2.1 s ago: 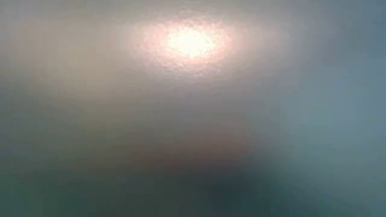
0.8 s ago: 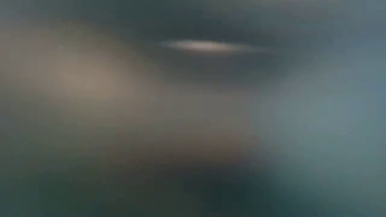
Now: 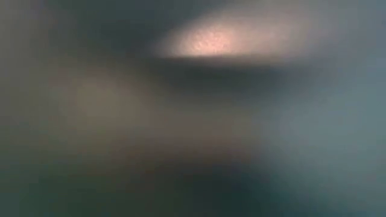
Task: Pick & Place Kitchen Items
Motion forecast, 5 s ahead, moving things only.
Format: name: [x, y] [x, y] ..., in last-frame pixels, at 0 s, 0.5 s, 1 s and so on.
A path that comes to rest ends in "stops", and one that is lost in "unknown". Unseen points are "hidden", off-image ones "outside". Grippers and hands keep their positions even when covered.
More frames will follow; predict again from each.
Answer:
reddish-brown item: [196, 153] [182, 151] [180, 152] hidden hidden hidden hidden hidden hidden hidden hidden

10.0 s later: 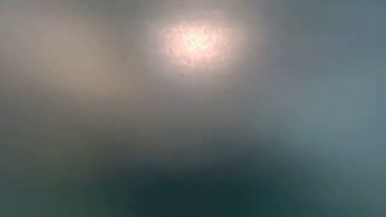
translucent plastic container: [193, 108] [193, 108] [193, 108] [193, 113] [193, 115] [193, 117] stops

